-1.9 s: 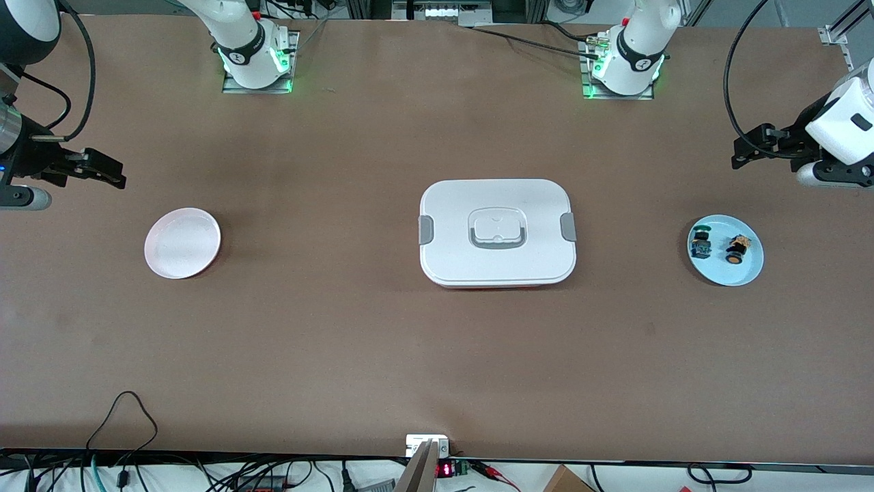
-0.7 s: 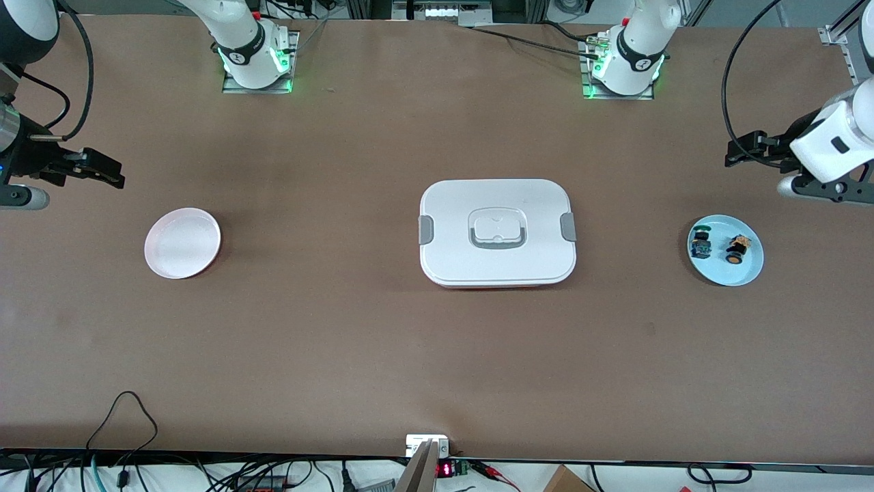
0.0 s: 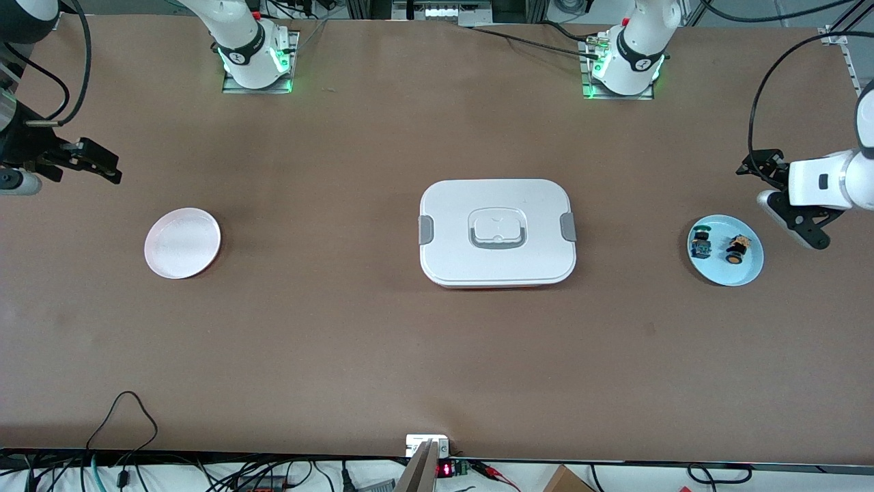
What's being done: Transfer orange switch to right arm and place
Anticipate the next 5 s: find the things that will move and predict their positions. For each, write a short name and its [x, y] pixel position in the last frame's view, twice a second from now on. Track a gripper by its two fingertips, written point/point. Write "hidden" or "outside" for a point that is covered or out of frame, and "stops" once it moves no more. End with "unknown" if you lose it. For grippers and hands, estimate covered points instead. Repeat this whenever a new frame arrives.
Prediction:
robot's left gripper: [740, 171]/[772, 201] [757, 181]/[764, 222] [770, 202]/[767, 242] [765, 214]/[755, 247] [762, 228]/[750, 257] [758, 230]/[746, 259] [754, 232]/[742, 260] [749, 235]/[737, 264] [746, 238]/[735, 266] stops

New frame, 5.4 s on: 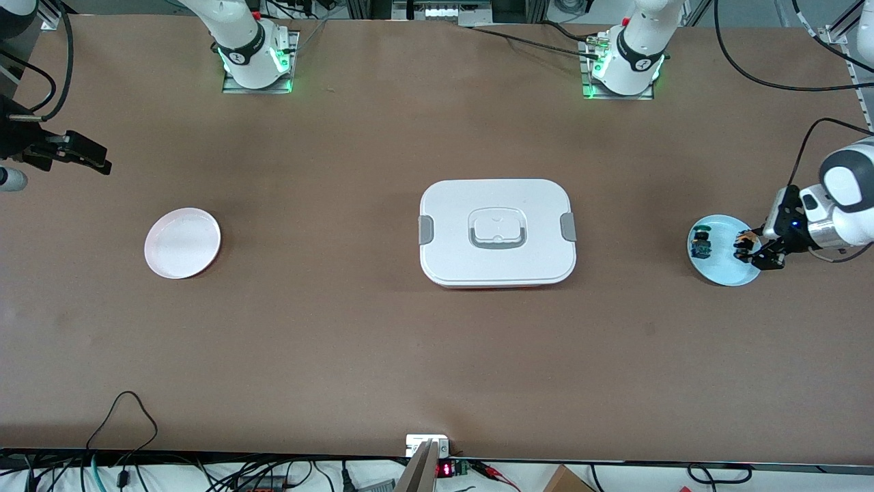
orange and black switch: [744, 246] [702, 222] [646, 194] [573, 170] [515, 146] [513, 138] [520, 144] stops
robot's left gripper: [749, 236]/[742, 259] [710, 213]/[703, 239] [648, 177]/[637, 207] [579, 152]/[567, 189] [518, 123]/[508, 166] [520, 122]/[514, 165] stops
robot's right gripper: [52, 166]/[106, 170] [52, 166]/[106, 170] [57, 169]/[111, 172] [63, 171]/[115, 174] [138, 162]/[172, 156] [223, 164]/[229, 154] [261, 161]/[254, 149] [337, 172]/[327, 169] [409, 168]/[406, 176] [467, 155]/[469, 163] [483, 144]/[483, 153]

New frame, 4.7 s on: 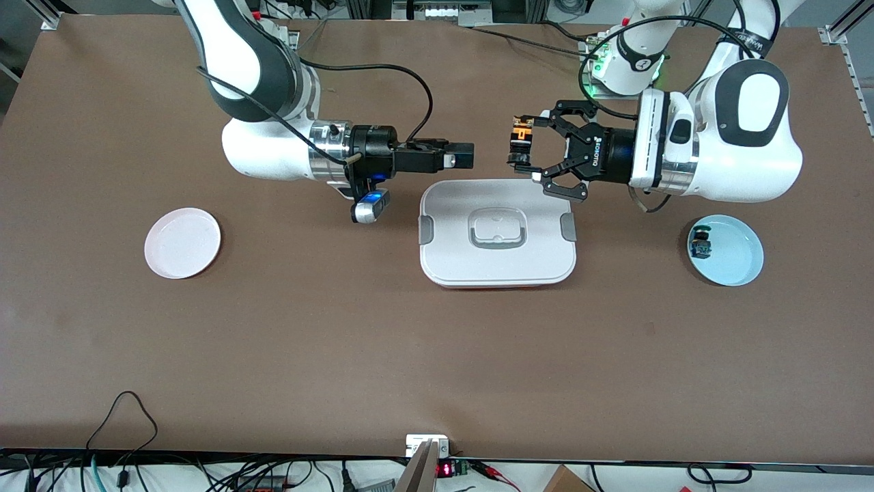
robot's right gripper: [475, 150]/[475, 159] [485, 146]/[486, 155] [491, 150]/[494, 150] [497, 150]/[501, 147] [504, 147]/[509, 144] [511, 141]/[517, 138] [515, 138]/[522, 135] [519, 143]/[525, 138] [527, 139]/[531, 135] stops

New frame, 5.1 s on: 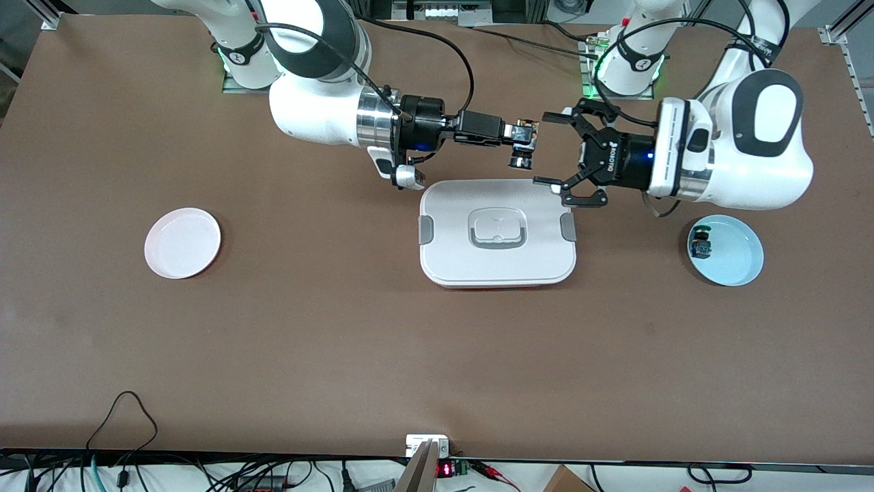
orange and black switch: [523, 145] [521, 147] [495, 166] [439, 184] [382, 202] [325, 219] [255, 218] [213, 225] [196, 237] [189, 240] [183, 243]
robot's left gripper: [542, 119]/[534, 177] [611, 148]/[608, 204] [729, 199]/[731, 248] [834, 222]/[853, 272] outside outside [835, 185]/outside [769, 149]/[827, 177] [747, 156]/[803, 172] [721, 153]/[775, 163] [717, 146]/[771, 157]
robot's right gripper: [529, 139]/[532, 135] [527, 142]/[530, 138] [502, 162]/[504, 159] [431, 201]/[434, 198] [379, 216]/[387, 212] [319, 217]/[330, 211] [248, 227]/[261, 217] [205, 232]/[218, 220] [182, 242]/[191, 227] [156, 248]/[163, 232] [168, 250]/[173, 236]

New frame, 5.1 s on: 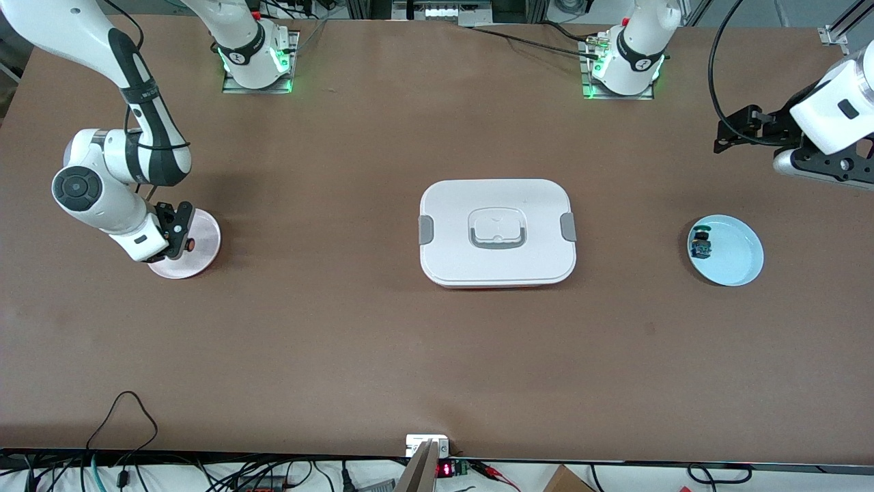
robot's left gripper: [717, 148]/[772, 159] [717, 153]/[771, 164] [724, 156]/[778, 166] [728, 159]/[782, 171] stops
robot's right gripper: [168, 250]/[173, 236] [169, 246]/[172, 231] [177, 244]/[180, 228] [170, 254]/[181, 221] [157, 255]/[179, 221] [154, 227]/[188, 208] [133, 193]/[171, 186] [67, 189]/[124, 185] [60, 194]/[115, 196] [72, 186]/[125, 188] [72, 178]/[125, 180]

